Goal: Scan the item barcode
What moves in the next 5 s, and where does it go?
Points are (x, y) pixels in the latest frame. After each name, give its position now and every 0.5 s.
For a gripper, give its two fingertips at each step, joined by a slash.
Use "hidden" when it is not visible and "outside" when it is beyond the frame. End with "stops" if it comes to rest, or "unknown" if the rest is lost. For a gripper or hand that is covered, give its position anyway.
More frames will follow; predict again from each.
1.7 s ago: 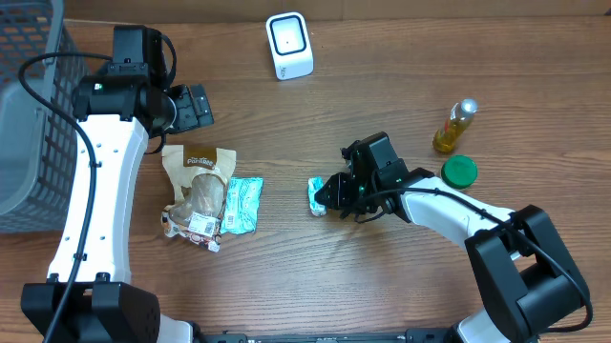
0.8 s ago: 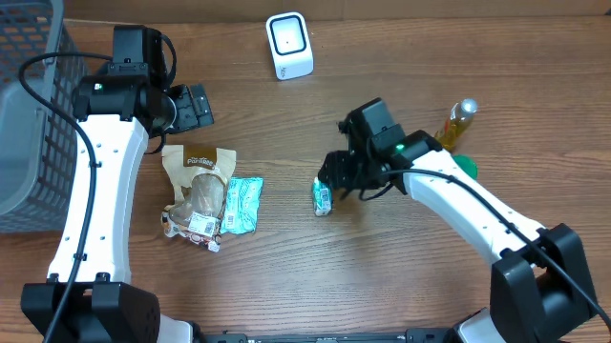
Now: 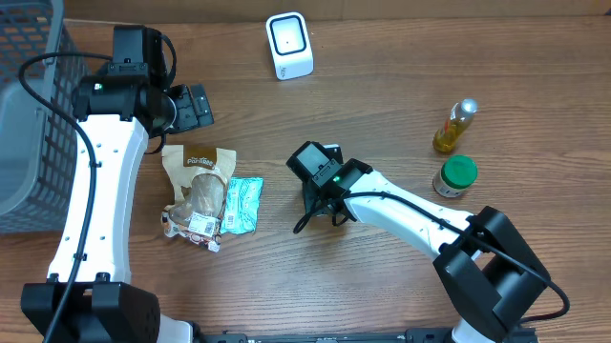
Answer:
robot's right gripper: (315, 200)/(336, 197) (309, 199)/(340, 196) (299, 191)/(337, 185) (299, 163)/(347, 158) (342, 182)/(358, 181) (338, 188)/(338, 188) (269, 189)/(298, 186) (237, 223)/(267, 213) (252, 224)/(277, 214) (317, 199)/(351, 193) (329, 182)/(363, 180)

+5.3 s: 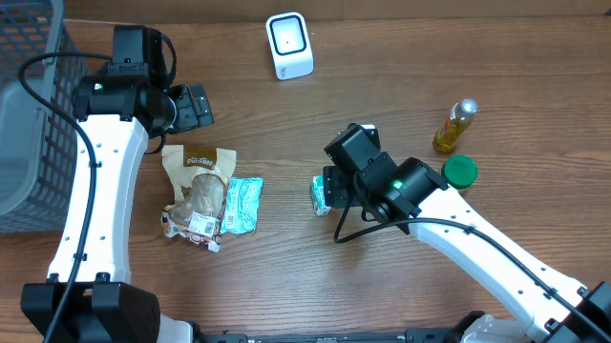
teal flat packet: (242, 205) (242, 205) (242, 205) (242, 205) (242, 205) (242, 205) (242, 205) (242, 205) (242, 205) (244, 205) (255, 207)
robot's left gripper: (154, 127)/(204, 112) (154, 127)/(204, 112) (154, 127)/(204, 112) (154, 127)/(204, 112) (154, 127)/(204, 112) (166, 131)/(214, 115) (214, 157)/(215, 157) (229, 194)/(229, 194) (239, 201)/(239, 201) (233, 195)/(235, 195) (253, 205)/(256, 205)
robot's right gripper: (330, 184)/(365, 182) (331, 186)/(366, 183) (330, 185)/(366, 183) (329, 186)/(367, 183) (328, 185)/(369, 182) (327, 185)/(370, 182) (300, 181)/(344, 177) (294, 191)/(337, 187) (293, 191)/(336, 187) (295, 191)/(339, 187) (296, 192)/(341, 188)

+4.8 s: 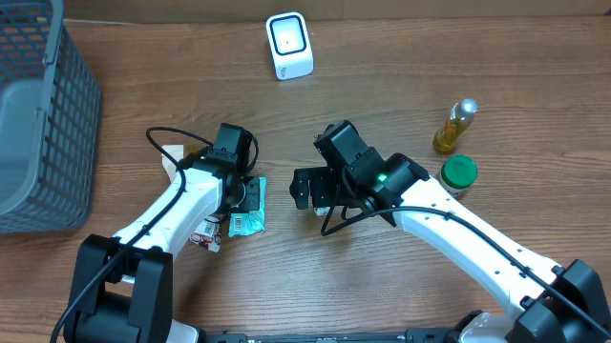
teal flat packet: (248, 206) (264, 209) (264, 209) (266, 209) (272, 210) stops
robot's left gripper: (242, 203)/(245, 203) (260, 206)/(260, 206) (255, 181)/(256, 181) (245, 197)/(245, 197) (260, 197)/(261, 197) (261, 180)/(263, 180) (260, 193)/(260, 193) (244, 196)/(245, 196) (219, 196)/(219, 196) (220, 221)/(221, 221) (258, 223)/(258, 223)
robot's right gripper: (295, 191)/(340, 187) (296, 192)/(341, 188) (290, 189)/(334, 185) (290, 189)/(334, 185) (291, 191)/(335, 187) (301, 185)/(346, 182) (296, 189)/(334, 186) (269, 189)/(299, 186) (264, 189)/(296, 186) (268, 184)/(303, 180) (268, 185)/(303, 182)

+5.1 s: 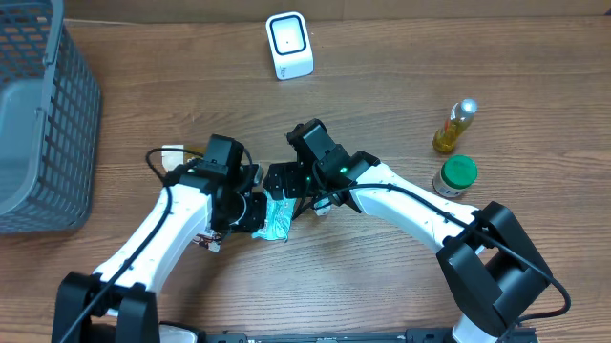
teal flat packet: (275, 212) (276, 212) (272, 212) (255, 215) stops
robot's left gripper: (262, 224)/(262, 224) (264, 224)/(264, 224) (263, 227)/(263, 227) (244, 232)/(244, 232) (246, 230)/(246, 230) (251, 208)/(251, 208) (250, 209)/(250, 209) (225, 210)/(226, 209) (227, 222)/(229, 222) (242, 228)/(242, 228) (246, 228)/(247, 228)
robot's right gripper: (268, 184)/(303, 180) (269, 184)/(304, 180) (270, 188)/(301, 185) (265, 195)/(296, 191) (260, 194)/(291, 192) (257, 199)/(288, 196) (256, 199)/(287, 197) (255, 199)/(286, 197) (256, 200)/(286, 198) (255, 199)/(282, 197) (256, 200)/(280, 198)

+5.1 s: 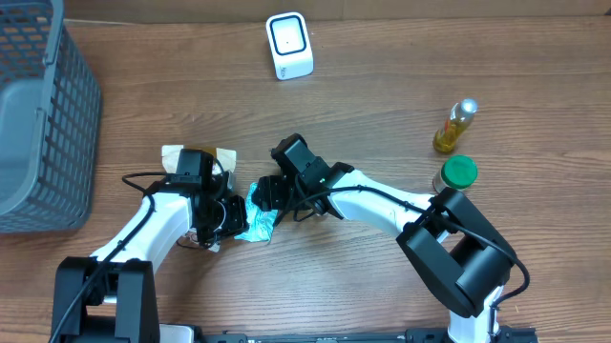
teal flat packet: (258, 212) (257, 212) (256, 212) (254, 212) (252, 212) (255, 210) (263, 203) (272, 196) (290, 184) (293, 101) (262, 18)
robot's left gripper: (246, 228)/(247, 228) (246, 228)/(247, 228) (246, 228)/(247, 228) (246, 228)/(247, 228) (246, 228)/(247, 228) (234, 224)/(234, 224) (195, 188)/(201, 187) (150, 153)/(172, 146) (138, 169)/(184, 151) (142, 173)/(187, 156) (142, 173)/(187, 156)
robot's right gripper: (256, 199)/(280, 199) (257, 198)/(276, 199) (257, 200)/(269, 201) (259, 201)/(267, 201) (255, 202)/(258, 201) (252, 206)/(255, 205) (251, 211)/(252, 211) (273, 183)/(274, 182) (288, 178)/(289, 178) (300, 87)/(301, 86) (280, 18)/(281, 17)

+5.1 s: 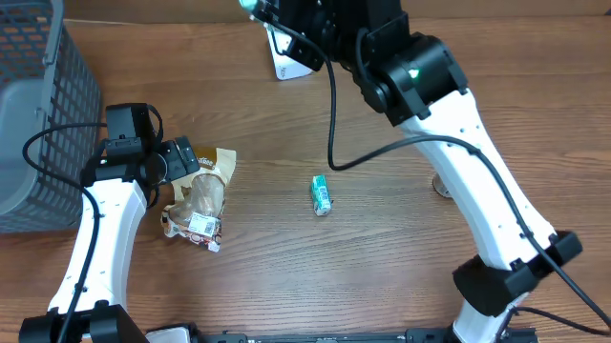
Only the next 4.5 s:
teal flat packet: (254, 2) hidden hidden hidden hidden hidden hidden (302, 37) (376, 173) (389, 200)
robot's right gripper: (276, 9)/(276, 7) (267, 8)/(267, 7) (285, 11)/(286, 10) (286, 16)/(286, 15) (280, 33)/(280, 33) (276, 48)/(276, 47) (274, 28)/(275, 28) (323, 41)/(324, 40) (371, 156)/(372, 156) (386, 183)/(387, 183)

